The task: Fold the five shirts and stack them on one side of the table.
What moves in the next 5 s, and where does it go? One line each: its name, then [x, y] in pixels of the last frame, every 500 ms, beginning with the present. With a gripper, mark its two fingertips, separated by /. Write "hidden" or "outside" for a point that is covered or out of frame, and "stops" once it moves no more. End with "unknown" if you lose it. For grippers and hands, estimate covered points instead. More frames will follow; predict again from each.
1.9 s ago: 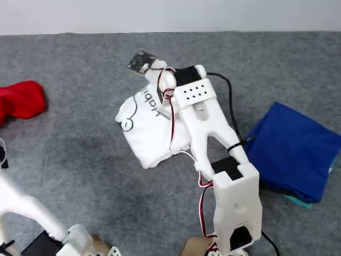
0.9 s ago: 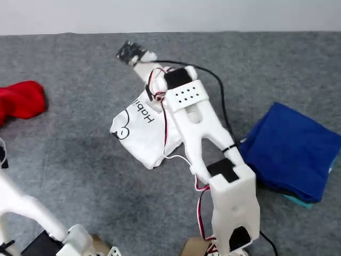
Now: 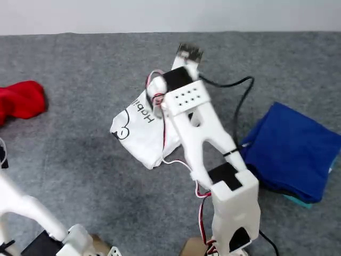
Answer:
white printed shirt: [152, 125] [153, 124] [154, 123] [155, 122] [163, 121] [200, 110] [254, 112] [282, 130] [286, 136] [289, 142] [290, 145]
right gripper: [156, 106]/[175, 111] [158, 108]/[173, 113] [161, 111]/[171, 114] [164, 113]/[169, 115] [171, 105]/[176, 104] [201, 97]/[207, 97] [259, 102]/[264, 102] [288, 122]/[293, 122] [291, 130]/[296, 130] [294, 138]/[305, 137] [285, 143]/[301, 140]

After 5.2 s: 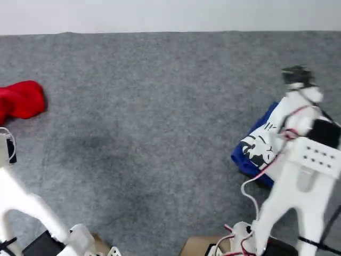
right gripper: [278, 144]/[294, 140] [272, 147]/[288, 143] [266, 150]/[282, 145] [259, 154]/[274, 148] [251, 157]/[264, 150] [259, 140]/[272, 135] [268, 138]/[280, 135] [276, 136]/[288, 134] [274, 136]/[288, 132] [250, 148]/[265, 142] [248, 155]/[262, 149]

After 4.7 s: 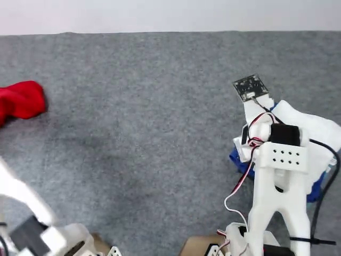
red shirt: [15, 102] [15, 102] [12, 104] [56, 103] [94, 122] [88, 149] [83, 153] [80, 155] [80, 155] [79, 156] [92, 142]
left gripper: outside outside outside outside [62, 98]/[68, 100] [70, 133]/[76, 135] outside outside outside outside outside
right gripper: [249, 152]/[264, 146] [248, 157]/[262, 151] [250, 154]/[264, 148] [251, 154]/[265, 149] [250, 154]/[264, 149] [231, 153]/[244, 146] [191, 151]/[203, 142] [144, 151]/[155, 141] [107, 148]/[117, 137] [98, 143]/[103, 137] [101, 114]/[104, 109]

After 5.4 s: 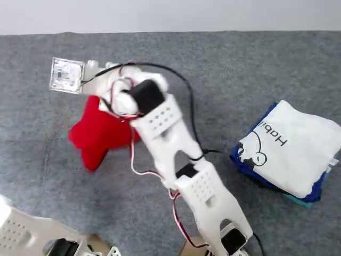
red shirt: [106, 128] [116, 109] [122, 96] [140, 93] [152, 97] [159, 99] [166, 101] [171, 102] [172, 104] [171, 104] [167, 101]
left gripper: outside outside outside outside outside outside outside [68, 122]/[86, 132] [103, 119]/[120, 130] [117, 119]/[130, 127] [114, 115]/[118, 119]
right gripper: [106, 85]/[107, 81] [101, 43]/[103, 38] [101, 26]/[105, 21] [122, 5]/[126, 0] [145, 4]/[150, 1] [163, 21]/[168, 18] [186, 37]/[191, 34] [206, 42]/[211, 40] [207, 44]/[212, 42] [206, 45]/[212, 43] [209, 43]/[214, 41]

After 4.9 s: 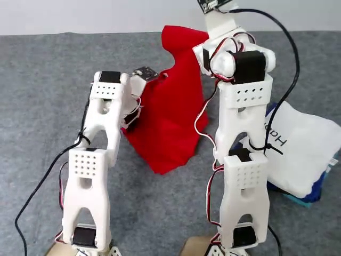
red shirt: [171, 104] [149, 87] [127, 69] [111, 81] [118, 116] [131, 145] [133, 154] stops
left gripper: [123, 124]/[128, 128] [75, 78]/[80, 81] [28, 31]/[33, 34] [12, 52]/[18, 54] [30, 110]/[36, 112] [51, 159]/[56, 162] [56, 190]/[61, 194] stops
right gripper: [206, 45]/[212, 43] [218, 34]/[224, 33] [230, 23]/[235, 22] [213, 37]/[218, 35] [205, 73]/[211, 70] [203, 131]/[208, 128] [199, 180]/[204, 176] [200, 182]/[214, 172] [187, 165]/[201, 157] [187, 161]/[196, 156] [187, 153]/[192, 150]

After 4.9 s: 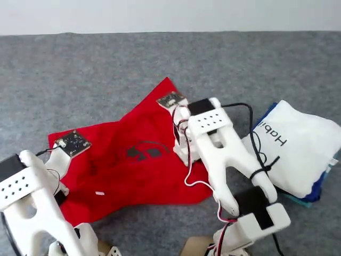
red shirt: [134, 156] [136, 149] [135, 150] [135, 151] [137, 148] [144, 138] [151, 128] [157, 137] [163, 176] [128, 157] [117, 146]
left gripper: [59, 194]/[63, 197] [47, 176]/[52, 180] [48, 177]/[52, 181] [48, 178]/[53, 181] [48, 178]/[53, 181] outside outside outside outside [3, 97]/[9, 98] [19, 94]/[24, 95]
right gripper: [186, 158]/[191, 155] [190, 136]/[196, 132] [185, 146]/[195, 138] [185, 146]/[193, 139] [195, 135]/[200, 130] [237, 110]/[244, 101] [278, 85]/[289, 73] [308, 81]/[322, 68] [323, 109]/[339, 100] [251, 83]/[259, 77] [216, 70]/[221, 66]

